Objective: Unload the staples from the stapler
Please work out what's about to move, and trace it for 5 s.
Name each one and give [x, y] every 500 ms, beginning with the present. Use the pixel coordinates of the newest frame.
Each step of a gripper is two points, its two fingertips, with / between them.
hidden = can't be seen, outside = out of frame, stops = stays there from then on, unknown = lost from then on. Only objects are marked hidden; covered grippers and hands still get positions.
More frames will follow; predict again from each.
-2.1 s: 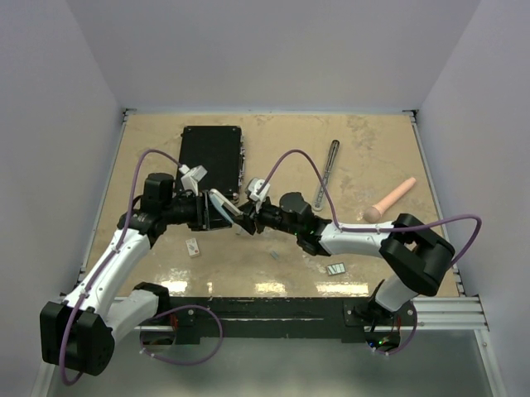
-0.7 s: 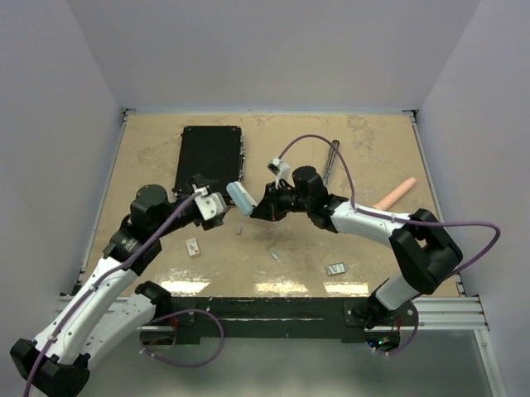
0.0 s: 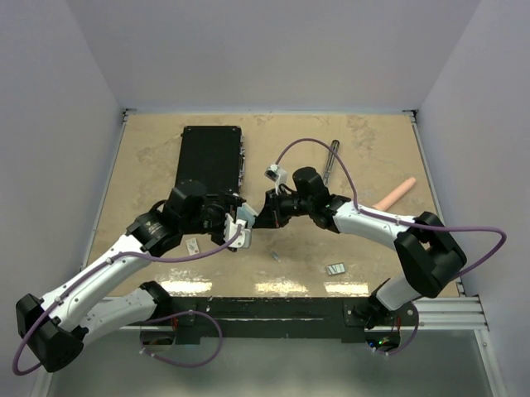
robot's left gripper: [246, 202]/[243, 229] [248, 206]/[243, 231] [247, 217]/[245, 226] [242, 222]/[242, 232] [245, 213]/[248, 223] [244, 213]/[247, 223] [244, 214]/[247, 223] [244, 212]/[247, 222] [244, 205]/[248, 215] [244, 212]/[248, 222] [244, 213]/[248, 222]
robot's right gripper: [254, 225]/[254, 225] [252, 224]/[252, 223] [253, 226]/[254, 225] [250, 225]/[251, 224] [252, 218]/[257, 217] [256, 195]/[267, 189] [256, 211]/[265, 203] [252, 218]/[260, 213] [253, 228]/[261, 226] [253, 209]/[263, 200] [249, 215]/[258, 209]

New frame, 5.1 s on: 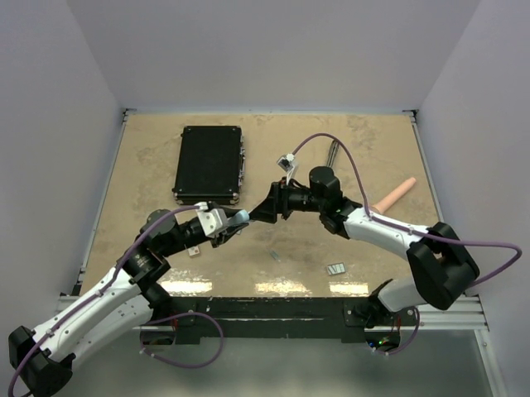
light blue and white stapler: [241, 218] [239, 218] [237, 218] [234, 218] [232, 218] [233, 217] [229, 223] [231, 228] [230, 230] [238, 212] [264, 158]
robot's left gripper: [244, 212]/[248, 222] [244, 211]/[249, 220] [243, 208]/[247, 216] [237, 208]/[243, 217] [237, 206]/[242, 215] [239, 205]/[244, 215] [237, 213]/[241, 223] [238, 220]/[241, 232] [239, 222]/[242, 233] [235, 211]/[243, 236] [219, 192]/[238, 224]
robot's right gripper: [249, 215]/[257, 209] [244, 222]/[250, 218] [242, 224]/[246, 220] [242, 224]/[246, 221] [241, 228]/[244, 227] [243, 227]/[246, 225] [263, 220]/[265, 196] [242, 249]/[240, 217] [231, 246]/[229, 223] [232, 235]/[232, 231] [262, 169]/[266, 168]

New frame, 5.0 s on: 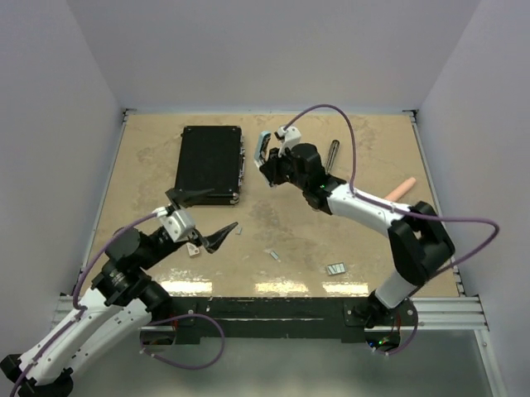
light blue and white stapler: [264, 157] [284, 168] stops
small tray of staples: [335, 269] [335, 269] [335, 269] [335, 269] [335, 269] [335, 269] [334, 269] [317, 265] [301, 265] stops
robot's left gripper: [216, 190]/[237, 221] [171, 187]/[203, 196] [169, 190]/[201, 196] [170, 190]/[202, 197] [175, 190]/[206, 199] [176, 191]/[206, 200] [174, 191]/[204, 200] [174, 191]/[204, 200] [176, 191]/[206, 200] [170, 191]/[200, 198] [158, 192]/[189, 195]
robot's right gripper: [263, 168]/[267, 166] [282, 175]/[286, 175] [277, 175]/[295, 176] [297, 187]/[319, 188] [316, 240]/[343, 245] [321, 251]/[346, 260] [320, 260]/[343, 267] [302, 262]/[321, 268] [288, 249]/[308, 253] [278, 242]/[292, 239] [264, 257]/[278, 251]

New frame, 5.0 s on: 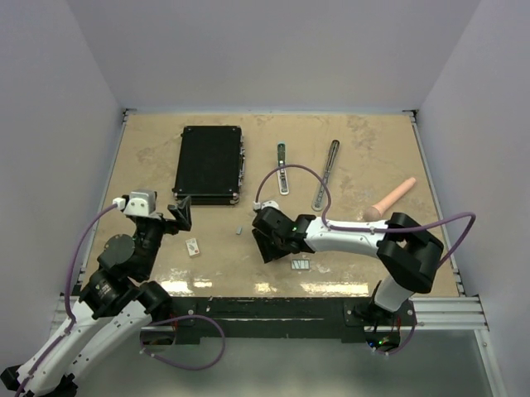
robot's right gripper: [264, 256]/[278, 250] [261, 260]/[272, 253] [259, 256]/[272, 249] [264, 256]/[276, 248] [268, 256]/[278, 251] [270, 256]/[274, 254] [276, 254]/[279, 253] [295, 265]/[299, 263] [300, 259]/[305, 258] stops

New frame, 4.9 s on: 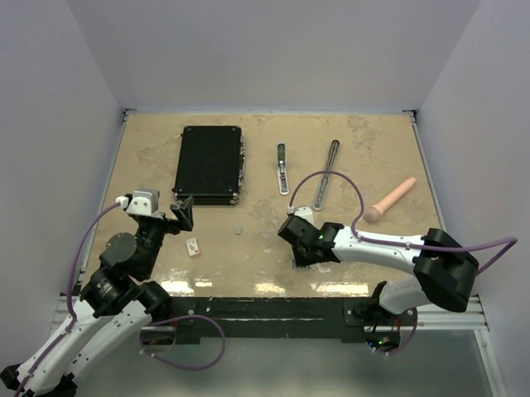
robot's right gripper: [299, 260]/[302, 259] [300, 261]/[302, 261] [299, 261]/[302, 260] [296, 259]/[299, 258] [297, 259]/[299, 259] [301, 260]/[303, 260] [300, 258]/[302, 258] [291, 254]/[296, 253] [246, 226]/[259, 225] [232, 226]/[246, 226] [233, 227]/[243, 228]

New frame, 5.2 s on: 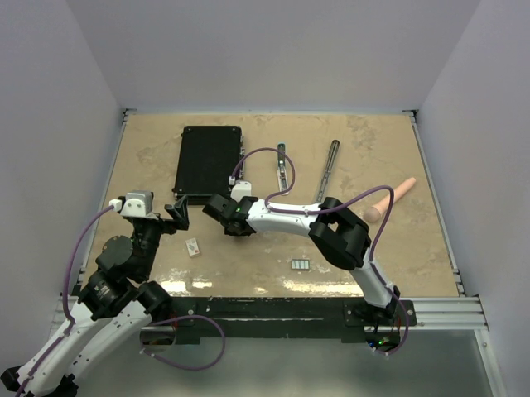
robot's right gripper: [235, 228]/[242, 228] [237, 229]/[241, 229] [242, 231]/[246, 230] [280, 241]/[284, 240] [297, 255]/[301, 255] [298, 259]/[302, 259] stops

